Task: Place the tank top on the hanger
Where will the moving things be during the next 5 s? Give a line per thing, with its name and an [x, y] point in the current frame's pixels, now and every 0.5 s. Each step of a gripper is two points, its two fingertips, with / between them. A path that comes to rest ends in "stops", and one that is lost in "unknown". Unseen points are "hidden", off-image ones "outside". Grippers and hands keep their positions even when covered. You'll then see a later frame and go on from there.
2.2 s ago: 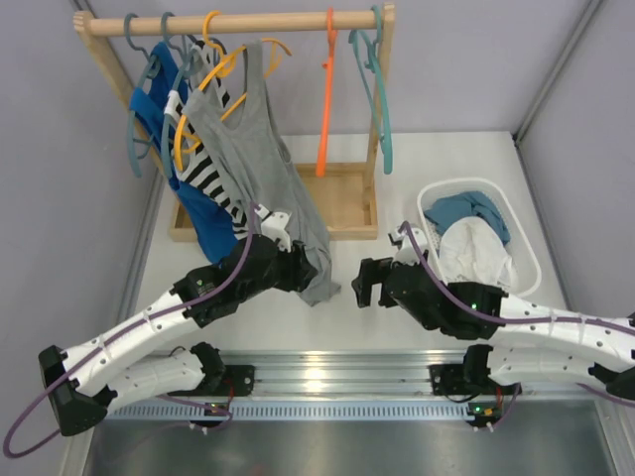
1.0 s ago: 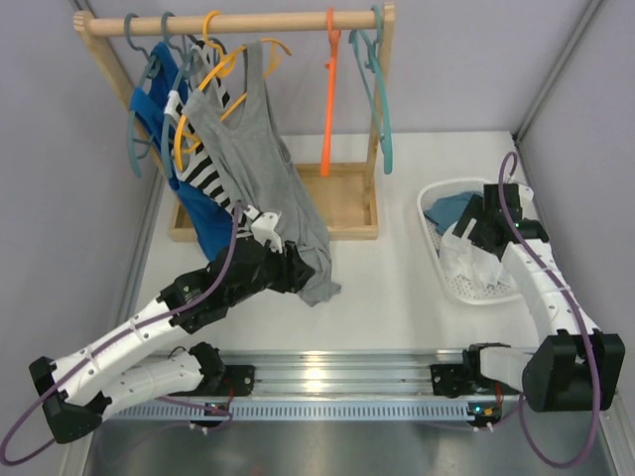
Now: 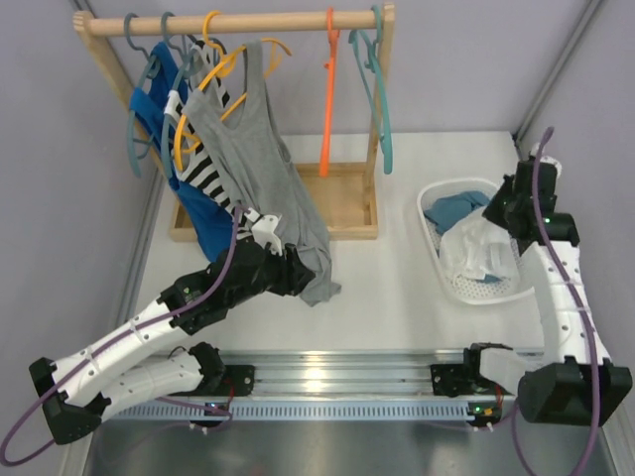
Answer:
white tank top: [477, 247] [458, 235] [427, 241] [384, 268] [362, 280] stops
robot's left gripper: [300, 270]/[314, 273] [299, 269]/[314, 273] [307, 264]/[321, 269] [310, 285]/[323, 289] [315, 299]/[329, 303] [333, 302]/[346, 310] [337, 296]/[349, 306] [343, 295]/[351, 302] [345, 295]/[345, 295] [346, 287]/[346, 287] [343, 290]/[343, 290]
robot's right gripper: [490, 211]/[490, 211] [489, 163]/[490, 163] [426, 189]/[426, 189] [372, 232]/[373, 232] [377, 250]/[395, 255] [392, 254]/[405, 258] [393, 275]/[405, 277] [392, 285]/[402, 286] [381, 295]/[392, 295] [365, 317]/[378, 312] [367, 308]/[368, 308]

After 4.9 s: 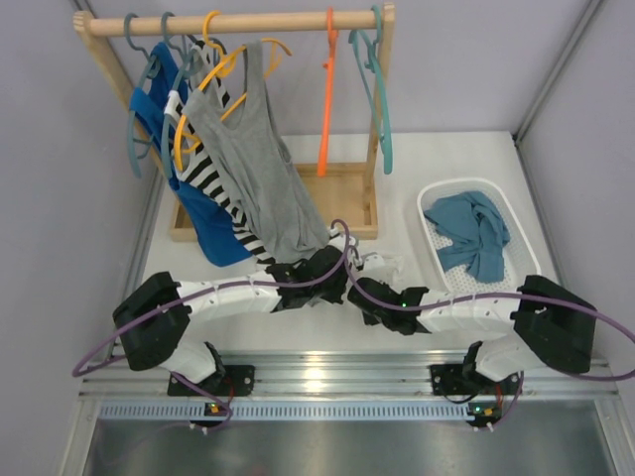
white tank top: [365, 280] [361, 280] [361, 280] [359, 284] [349, 263] [347, 280] [344, 298] stops
robot's left gripper: [344, 289]/[344, 289] [332, 289]/[332, 289] [328, 287]/[328, 287] [321, 268]/[321, 268] [300, 214]/[300, 214] [314, 299]/[314, 299] [309, 335]/[316, 337] [302, 299]/[312, 304] [273, 161]/[290, 165] [320, 103]/[344, 107] [312, 104]/[334, 108]
robot's right gripper: [366, 308]/[368, 308] [371, 299]/[372, 299] [393, 292]/[393, 292] [398, 247]/[399, 247] [409, 186]/[410, 186] [399, 271]/[400, 271] [389, 321]/[402, 322] [383, 308]/[408, 311] [385, 298]/[411, 299] [388, 298]/[414, 299] [390, 300]/[416, 301]

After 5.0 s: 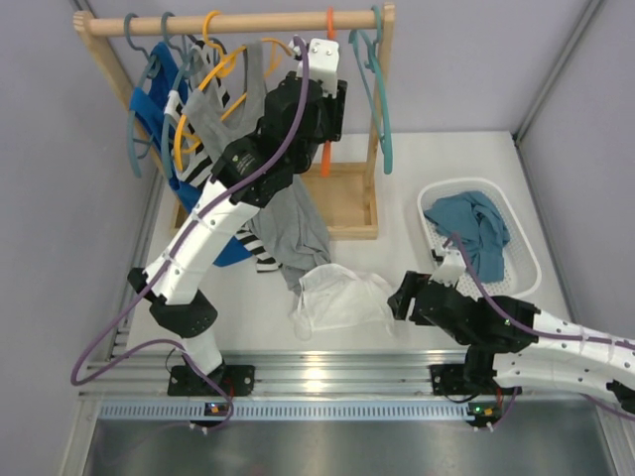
orange hanger: [327, 94] [330, 94] [326, 89] [313, 80] [298, 90] [279, 130] [293, 215] [297, 253] [301, 273] [304, 286] [310, 291]
robot's left gripper: [312, 103]/[334, 107] [312, 117]/[329, 121] [315, 119]/[319, 120] [300, 105]/[305, 106] [290, 121]/[294, 122] [259, 168]/[264, 169] [267, 252]/[271, 254] [268, 278]/[271, 280] [271, 294]/[273, 296] [270, 307]/[272, 309] [276, 310]/[278, 312]
robot's right gripper: [390, 299]/[416, 301] [390, 301]/[415, 303] [391, 304]/[415, 305] [391, 304]/[415, 306] [390, 305]/[415, 306] [388, 306]/[410, 305] [383, 324]/[398, 322] [379, 324]/[387, 323] [387, 318]/[388, 318] [393, 299]/[394, 299] [395, 282]/[396, 283]

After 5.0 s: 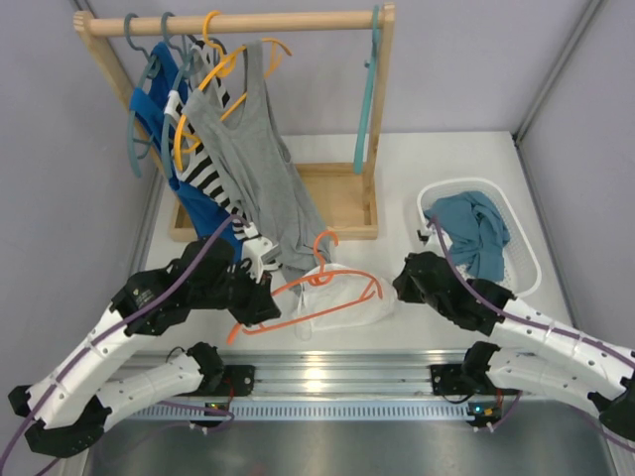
orange hanger: [311, 292] [326, 291] [340, 287] [361, 285] [370, 283] [373, 284] [375, 286] [375, 285] stops
robot's left gripper: [277, 311]/[279, 313] [299, 310]/[302, 312] [316, 310]/[317, 312] [337, 306]/[339, 308] [346, 303]/[348, 305] [347, 303]/[349, 305] [350, 307]/[351, 309] [351, 305]/[352, 307] [351, 303]/[353, 305] [350, 295]/[356, 301] [314, 275]/[324, 277]
robot's right gripper: [395, 282]/[396, 282] [393, 269]/[394, 269] [388, 267]/[389, 267] [387, 262]/[388, 262] [391, 263]/[404, 263] [384, 254]/[403, 250] [372, 256]/[389, 249] [372, 258]/[384, 253] [378, 258]/[382, 256] [384, 258]/[386, 257] [388, 257]/[390, 257]

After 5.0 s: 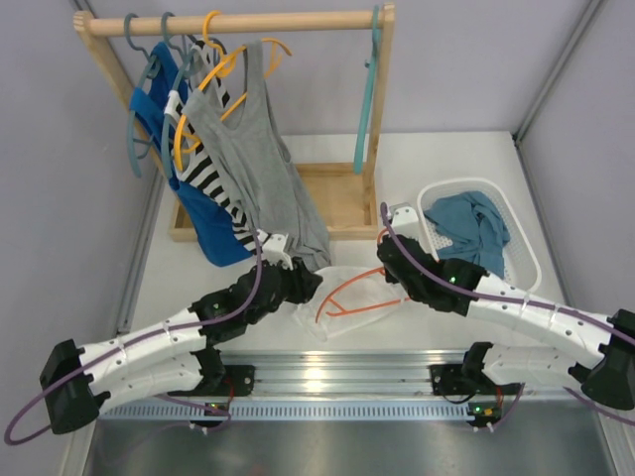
white tank top: [352, 298] [352, 298] [352, 298] [352, 298] [352, 298] [350, 298] [345, 298] [340, 299] stops
orange hanger: [379, 282] [379, 282] [379, 281] [379, 280] [379, 279] [376, 277] [368, 273] [358, 272] stops
robot's left gripper: [311, 275]/[321, 278] [287, 306]/[299, 307] [290, 308]/[302, 309] [295, 304]/[302, 305] [298, 298]/[299, 298] [299, 298]/[299, 298] [314, 282]/[314, 282] [327, 263]/[327, 263] [337, 259]/[337, 259] [341, 262]/[344, 263] [332, 262]/[343, 267]
robot's right gripper: [388, 257]/[390, 257] [389, 257]/[391, 256] [391, 257]/[392, 257] [391, 255]/[392, 255] [390, 255]/[392, 255] [389, 254]/[390, 253] [381, 248]/[382, 248] [366, 246]/[368, 245] [365, 247]/[367, 247] [357, 249]/[359, 249] [355, 251]/[356, 250]

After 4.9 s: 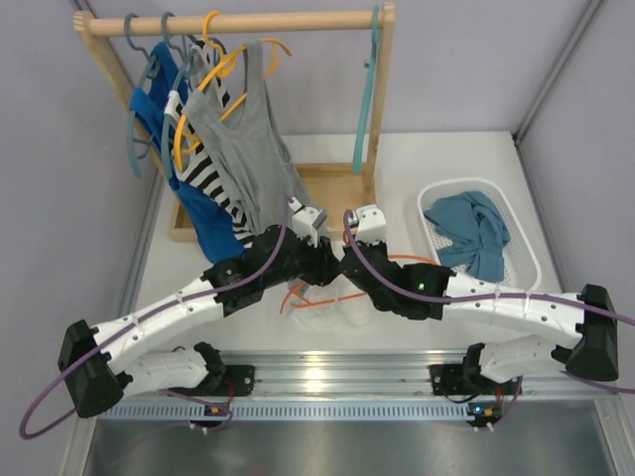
white tank top: [338, 299] [338, 299] [341, 298] [345, 297] [348, 295] [352, 293] [357, 290] [348, 283] [321, 268] [316, 241] [305, 200]
orange hanger: [355, 273] [355, 273] [358, 274] [360, 276] [358, 276] [350, 273] [342, 270] [325, 252] [296, 208] [294, 165] [292, 114]
robot's left gripper: [333, 262]/[344, 267] [327, 267]/[338, 274] [330, 273]/[339, 281] [338, 280]/[342, 284] [344, 285]/[346, 288] [342, 288]/[344, 290] [332, 283]/[334, 285] [312, 265]/[315, 266] [282, 212]/[287, 213] [280, 166]/[284, 167] [276, 117]/[281, 119]
robot's right gripper: [355, 251]/[356, 250] [354, 251]/[355, 250] [353, 252]/[355, 252] [355, 251]/[357, 251] [357, 254]/[359, 253] [352, 254]/[364, 250] [349, 251]/[380, 241] [377, 232]/[419, 224] [396, 222]/[439, 216] stops

